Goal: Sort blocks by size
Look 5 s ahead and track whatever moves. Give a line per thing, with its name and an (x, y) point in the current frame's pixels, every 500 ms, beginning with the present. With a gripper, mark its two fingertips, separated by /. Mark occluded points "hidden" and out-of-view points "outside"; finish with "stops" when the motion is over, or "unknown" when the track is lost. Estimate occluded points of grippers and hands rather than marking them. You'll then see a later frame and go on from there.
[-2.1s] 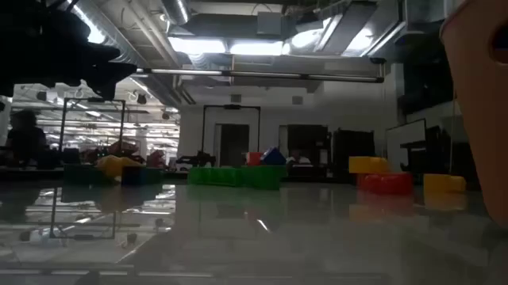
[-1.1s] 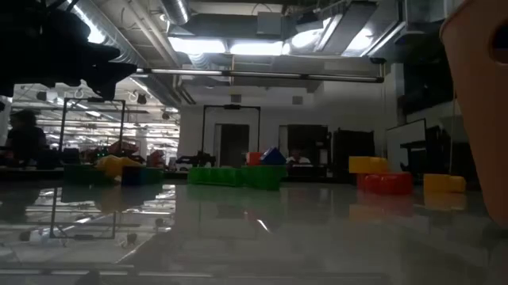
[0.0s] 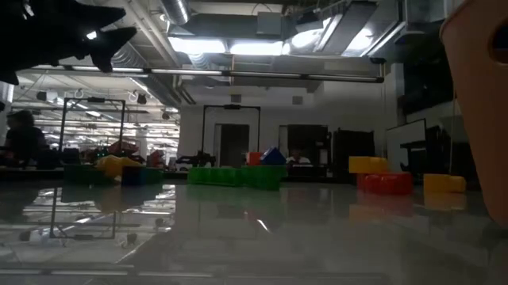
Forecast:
clear container: hidden hidden hidden hidden hidden hidden hidden hidden (1, 120) (4, 129) (6, 133)
robot's left gripper: (136, 29)/(127, 15) (142, 43)/(137, 28) (154, 71)/(160, 62) (91, 110)/(100, 112) (69, 134)/(86, 140) (68, 141)/(88, 147) (66, 145)/(87, 151) (66, 161)/(88, 165) (66, 162)/(87, 165) (67, 166)/(87, 170) (80, 177)/(91, 179)
robot's right gripper: (440, 54)/(412, 71) (433, 53)/(408, 71) (422, 59)/(403, 75) (422, 59)/(403, 76) (422, 59)/(403, 76) (422, 59)/(403, 76) (423, 67)/(403, 83) (423, 68)/(403, 83) (419, 71)/(401, 86) stops

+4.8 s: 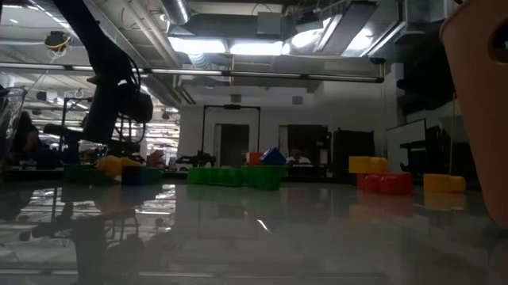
robot's left gripper: (74, 175)/(93, 178) (90, 172)/(95, 173) (116, 131)/(121, 129) (31, 79)/(39, 75) outside outside outside/(1, 17) (111, 96)/(119, 80) (77, 133)/(87, 132) (76, 147)/(83, 149) (78, 158)/(84, 160)
robot's right gripper: (419, 71)/(401, 86) (418, 71)/(401, 86) (413, 64)/(398, 79) (408, 63)/(396, 78) (408, 63)/(396, 78) (408, 63)/(396, 78) (408, 63)/(396, 78) (408, 63)/(396, 78) (408, 63)/(396, 78) (408, 66)/(397, 81) (408, 69)/(397, 83)

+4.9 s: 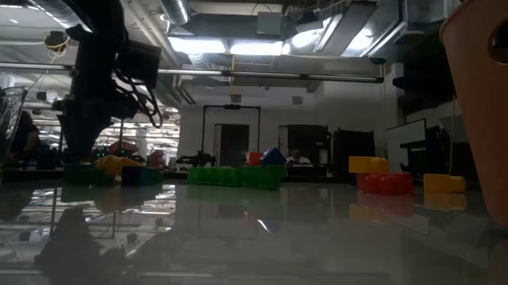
small dark green block: (75, 174) (75, 174) (75, 174) (74, 174) (77, 166) (78, 109) (52, 36) (36, 7) hidden hidden hidden
robot's left gripper: (76, 156)/(82, 159) (79, 158)/(84, 160) (76, 162)/(81, 165) (76, 174)/(79, 178) (65, 169)/(66, 171) (103, 117)/(105, 116) outside/(4, 17) outside outside (29, 50)/(29, 35) (35, 51)/(34, 36)
robot's right gripper: (408, 69)/(397, 83) (409, 69)/(397, 83) (409, 68)/(397, 83) (409, 69)/(397, 83) (409, 68)/(397, 82) (405, 55)/(394, 70) (384, 54)/(376, 67) (336, 65)/(331, 74) (295, 106)/(290, 107) (277, 141)/(272, 139) (273, 153)/(267, 149)

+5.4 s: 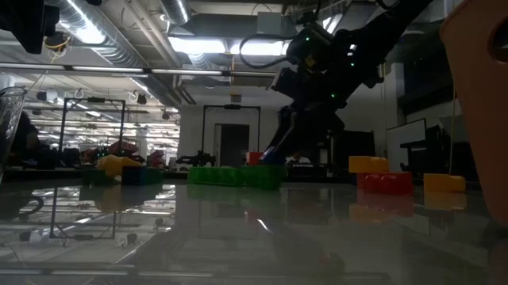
small blue block: (273, 158) (272, 158) (272, 157) (247, 116) (202, 46) hidden hidden hidden hidden hidden hidden
robot's left gripper: (35, 52)/(34, 37) (46, 54)/(45, 40) (50, 55)/(49, 41) (69, 58)/(69, 46) (116, 56)/(119, 50) (130, 54)/(136, 49) (137, 61)/(143, 58) (139, 63)/(145, 60) (139, 63)/(145, 60) (139, 65)/(146, 63) (137, 84)/(142, 82)
robot's right gripper: (272, 157)/(267, 153) (271, 156)/(268, 154) (270, 153)/(268, 152) (248, 111)/(246, 112) outside outside outside outside outside (43, 28)/(65, 41) (219, 20)/(213, 30)

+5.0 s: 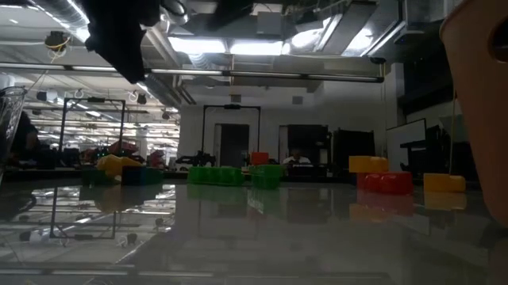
small red-orange block: (259, 159) (259, 159) (259, 159) (259, 159) (258, 160) (254, 170) (252, 177) (252, 177) (252, 177) (252, 177) (245, 178)
robot's left gripper: (137, 84)/(142, 82) (143, 97)/(148, 95) (161, 112)/(165, 112) (161, 113)/(165, 112) (161, 113)/(165, 112) (161, 113)/(165, 112) (164, 112)/(168, 111) (215, 129)/(215, 130) (247, 160)/(249, 163) (252, 164)/(254, 167) (250, 173)/(253, 178)
robot's right gripper: (219, 20)/(213, 30) (282, 42)/(276, 49) (279, 121)/(277, 122) (258, 140)/(255, 140) (256, 156)/(254, 155) (256, 162)/(255, 161) (255, 155)/(255, 155) (278, 160)/(276, 159) (302, 145)/(300, 145) (301, 128)/(300, 128) (313, 130)/(311, 130)

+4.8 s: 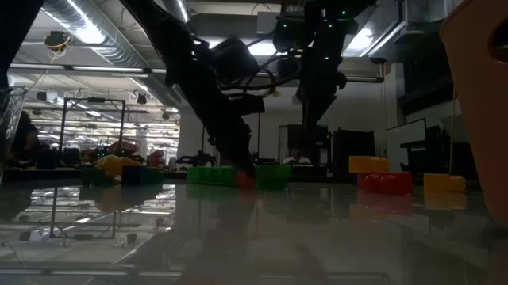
small red-orange block: (245, 178) (245, 179) (246, 179) (154, 108) (61, 37) hidden hidden hidden hidden hidden hidden
long green block: (273, 177) (273, 177) (273, 177) (273, 177) (273, 177) (273, 177) (273, 177) (273, 175) (271, 168) (269, 161) (273, 55)
robot's left gripper: (250, 171)/(253, 176) (242, 177)/(245, 183) (247, 186)/(248, 189) (226, 140)/(225, 140) (74, 45)/(67, 27) outside outside outside outside (13, 72)/outside (116, 76)/(111, 72)
robot's right gripper: (309, 129)/(307, 130) (315, 130)/(312, 131) (315, 130)/(312, 131) (314, 129)/(311, 130) (296, 125)/(296, 127) (292, 135)/(296, 138) (271, 155)/(280, 158) (270, 156)/(279, 158) (268, 176)/(278, 177) (261, 157)/(262, 158) (262, 57)/(263, 57)

